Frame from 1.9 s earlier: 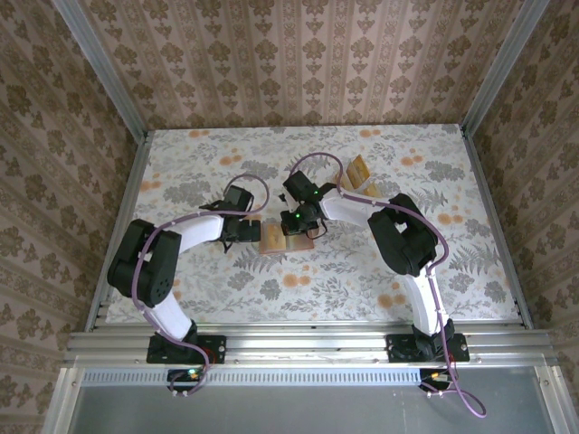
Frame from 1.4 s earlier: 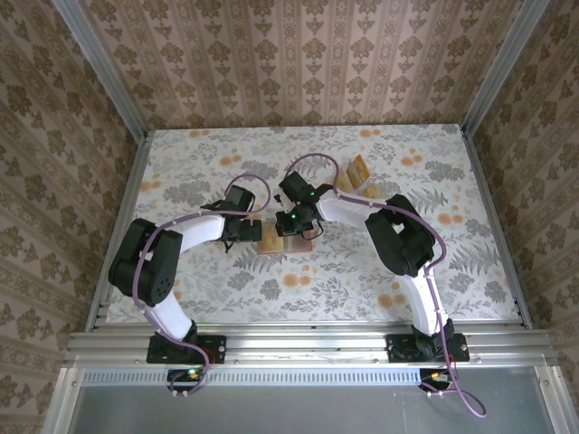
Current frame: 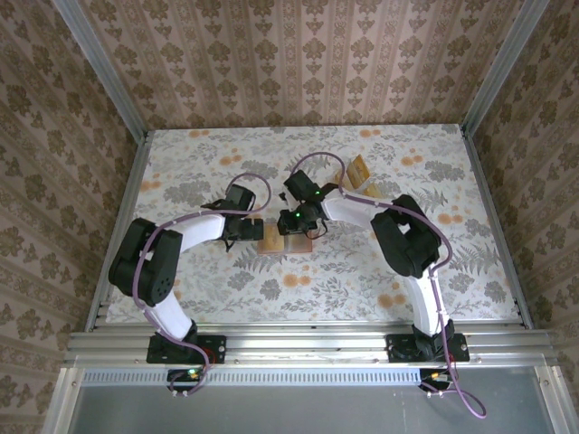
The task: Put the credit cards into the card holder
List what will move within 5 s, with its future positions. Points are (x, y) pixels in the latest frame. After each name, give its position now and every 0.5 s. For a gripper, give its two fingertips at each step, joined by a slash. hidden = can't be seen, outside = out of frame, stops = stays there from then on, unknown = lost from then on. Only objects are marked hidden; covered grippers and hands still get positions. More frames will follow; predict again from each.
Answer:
pink card holder: (285, 238) (285, 238) (285, 238) (286, 238) (288, 237) (291, 235) (298, 235) (301, 235) (299, 236) stops
robot's left gripper: (225, 232)/(255, 232) (240, 218)/(268, 215) (259, 232)/(284, 228) (258, 234)/(284, 231) (263, 233)/(289, 231) (269, 223)/(294, 221) (291, 223)/(314, 223) (302, 228)/(325, 228) (294, 231)/(319, 236) (294, 236)/(318, 247) (294, 239)/(317, 251)
robot's right gripper: (282, 231)/(287, 231) (306, 229)/(324, 228) (311, 237)/(325, 236) (317, 237)/(322, 237) (318, 236)/(319, 236) (318, 236)/(319, 236) (313, 234)/(322, 235) (328, 213)/(341, 216) (327, 207)/(335, 209) (310, 205)/(312, 206) (300, 225)/(301, 225)

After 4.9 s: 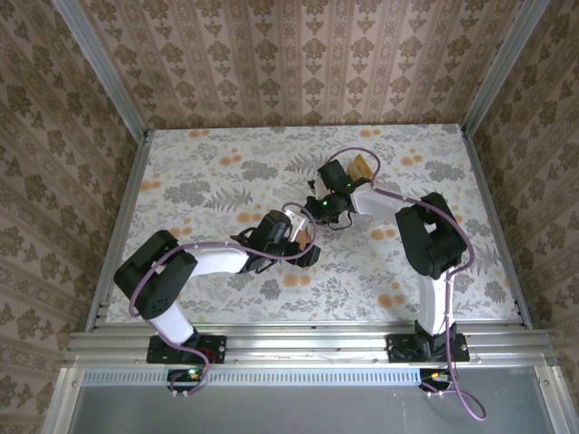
robot's left gripper: (294, 239)/(317, 251) (279, 219)/(305, 229) (253, 233)/(281, 241) (254, 238)/(282, 247) (257, 241)/(284, 251) stops
robot's right gripper: (302, 220)/(303, 221) (301, 229)/(301, 229) (301, 229)/(301, 229) (301, 229)/(302, 229) (301, 228)/(302, 228) (312, 218)/(322, 218) (310, 232)/(320, 232) (315, 234)/(315, 234) (307, 231)/(307, 231) (297, 231)/(298, 231) (296, 232)/(296, 232)

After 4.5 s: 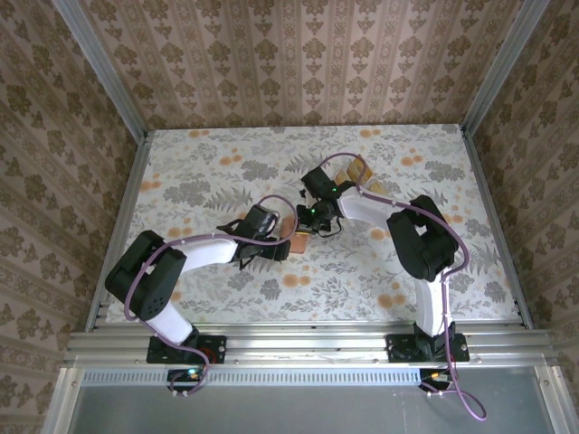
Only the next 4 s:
robot's left gripper: (258, 241)/(284, 248) (258, 241)/(283, 248) (258, 241)/(283, 248) (258, 241)/(283, 248) (257, 239)/(284, 246) (224, 187)/(255, 187) (168, 205)/(200, 203) (171, 210)/(202, 209) (172, 205)/(203, 204)
robot's right gripper: (297, 231)/(298, 231) (296, 232)/(296, 232) (295, 233)/(296, 233) (297, 233)/(298, 233) (291, 223)/(300, 226) (315, 157)/(340, 168) (407, 195)/(439, 204) (392, 209)/(422, 212) (386, 202)/(417, 202)

